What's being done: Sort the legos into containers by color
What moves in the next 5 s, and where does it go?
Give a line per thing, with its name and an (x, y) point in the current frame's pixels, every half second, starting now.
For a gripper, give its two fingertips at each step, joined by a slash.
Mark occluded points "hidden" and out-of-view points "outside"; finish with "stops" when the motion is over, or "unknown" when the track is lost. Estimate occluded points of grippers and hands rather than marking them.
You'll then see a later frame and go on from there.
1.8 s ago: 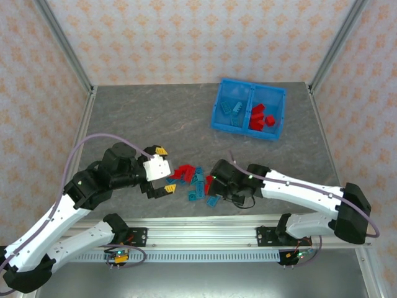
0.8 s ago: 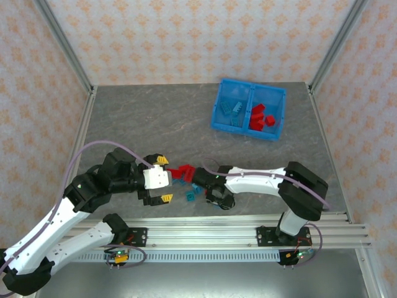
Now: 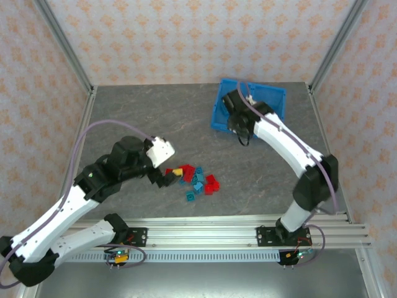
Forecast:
red lego brick: (189, 174) (189, 174) (189, 174) (189, 174) (189, 174) (185, 172) hidden hidden hidden (268, 124) (268, 124)
robot's left gripper: (166, 146)/(181, 169) (155, 132)/(178, 146) (165, 143)/(184, 152) (181, 166)/(196, 173) (185, 172)/(196, 177) (185, 168)/(192, 172) (192, 156)/(199, 159) (235, 111)/(241, 112) (262, 109)/(268, 109) (257, 100)/(272, 99) (207, 88)/(233, 95)
robot's right gripper: (236, 126)/(242, 129) (226, 106)/(232, 109) (227, 102)/(237, 107) (247, 134)/(260, 143) (251, 139)/(264, 149) (233, 153)/(246, 160) (229, 153)/(243, 160) (255, 139)/(268, 149) (270, 145)/(282, 157) (276, 150)/(287, 162) (252, 152)/(265, 161)

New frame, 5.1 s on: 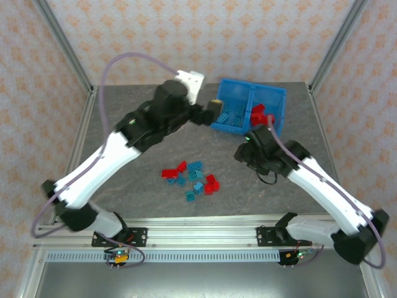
small light blue lego brick: (198, 187) (198, 187) (198, 188) (200, 186) hidden hidden (233, 110) stops
robot's left gripper: (192, 91)/(218, 102) (148, 155)/(161, 183) (151, 187)/(151, 217) (157, 185)/(156, 214) (154, 168)/(161, 196) (145, 152)/(164, 173) (140, 150)/(164, 162) (153, 162)/(175, 169) (161, 171)/(181, 173) (165, 175)/(178, 176) (172, 142)/(185, 143)
robot's right gripper: (240, 155)/(254, 163) (192, 183)/(207, 181) (191, 188)/(204, 182) (197, 186)/(202, 183) (210, 130)/(217, 129) (232, 96)/(237, 98) (225, 95)/(237, 98) (222, 112)/(238, 115) (228, 146)/(245, 151) (225, 142)/(241, 148) (228, 138)/(244, 144)

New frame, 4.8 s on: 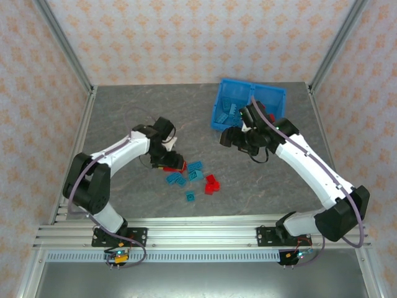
long red lego brick: (171, 168) hidden hidden hidden (257, 161) (255, 162) (253, 163) (251, 163) hidden hidden hidden
robot's left gripper: (167, 168)/(179, 168) (202, 117)/(215, 118) (256, 114)/(269, 114) (261, 119)/(277, 113) (254, 114)/(274, 106) (199, 100)/(223, 118) (170, 153)/(180, 183) (168, 159)/(178, 188) (181, 147)/(192, 175) (181, 140)/(193, 167) (171, 139)/(187, 165)
robot's right gripper: (224, 142)/(240, 147) (246, 132)/(261, 140) (275, 153)/(288, 166) (284, 172)/(298, 183) (291, 182)/(306, 194) (253, 180)/(270, 191) (243, 159)/(264, 166) (244, 161)/(257, 165) (247, 137)/(259, 143) (263, 86)/(271, 96) (261, 100)/(270, 108)

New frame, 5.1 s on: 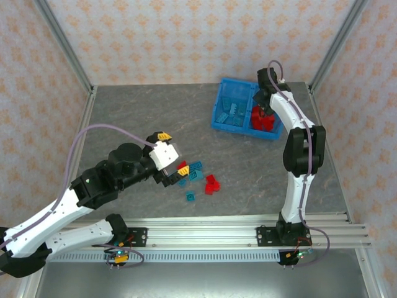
teal sloped lego brick: (195, 176) (195, 176) (195, 176) (195, 176) (195, 176) (197, 176) (195, 176) hidden hidden (224, 111) (223, 112)
small red square lego: (210, 179) (210, 179) (210, 179) (210, 179) (210, 179) (220, 186) (220, 186) (220, 186) (220, 186) (220, 186) hidden
small red lego piece: (215, 186) (215, 186) (215, 186) (215, 186) (215, 186) (221, 198) stops
robot's left gripper: (172, 139)/(187, 165) (174, 140)/(189, 165) (172, 143)/(187, 168) (168, 151)/(180, 178) (162, 155)/(176, 180) (161, 157)/(174, 182) (160, 157)/(174, 182) (161, 157)/(174, 182) (165, 151)/(178, 177) (161, 148)/(176, 174) (164, 155)/(178, 180)
robot's right gripper: (261, 100)/(270, 109) (261, 93)/(272, 106) (258, 102)/(273, 117) (211, 168)/(230, 173) (186, 175)/(204, 173) (191, 178)/(208, 174) (189, 178)/(202, 175) (198, 151)/(211, 152) (225, 93)/(235, 99) (222, 93)/(237, 101) (211, 136)/(229, 142)

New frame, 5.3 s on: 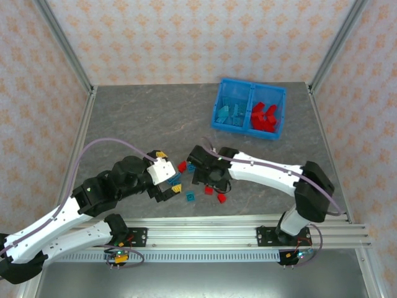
small red square lego: (209, 189) (207, 188) (205, 188) (204, 188) (211, 177) (231, 147) (251, 118) (255, 112) hidden (256, 114) (256, 114)
robot's left gripper: (167, 158)/(180, 184) (167, 160)/(179, 185) (168, 161)/(179, 186) (167, 162)/(178, 187) (166, 162)/(177, 188) (171, 153)/(182, 179) (165, 138)/(185, 158) (161, 143)/(181, 162) (182, 148)/(199, 161) (191, 158)/(202, 168) (195, 166)/(199, 170)
robot's right gripper: (200, 180)/(217, 185) (199, 184)/(213, 187) (198, 183)/(210, 185) (198, 183)/(212, 185) (202, 182)/(208, 183) (246, 128)/(251, 132) (256, 109)/(262, 115) (255, 112)/(267, 121) (246, 143)/(263, 158) (249, 166)/(265, 181) (246, 165)/(263, 180)

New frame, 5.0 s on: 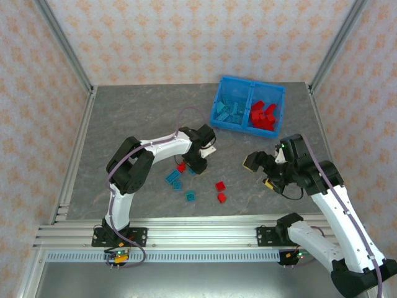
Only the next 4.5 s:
long blue lego brick: (194, 169) hidden hidden hidden (233, 106) stops
small red square lego: (220, 186) (220, 186) (220, 186) (220, 186) (220, 186) (220, 186) (221, 186) (223, 185) (227, 171) (245, 137)
robot's left gripper: (195, 166)/(199, 170) (221, 112)/(227, 115) (228, 99)/(234, 98) (224, 99)/(238, 95) (185, 96)/(207, 106) (162, 169)/(174, 192) (167, 178)/(175, 202) (166, 175)/(174, 200) (166, 174)/(175, 198) (165, 161)/(177, 184)
robot's right gripper: (246, 165)/(263, 180) (247, 158)/(263, 174) (246, 148)/(262, 164) (246, 147)/(262, 164) (235, 161)/(255, 173) (219, 185)/(241, 185) (213, 187)/(232, 185) (218, 185)/(227, 184) (221, 170)/(228, 171) (251, 123)/(256, 128)

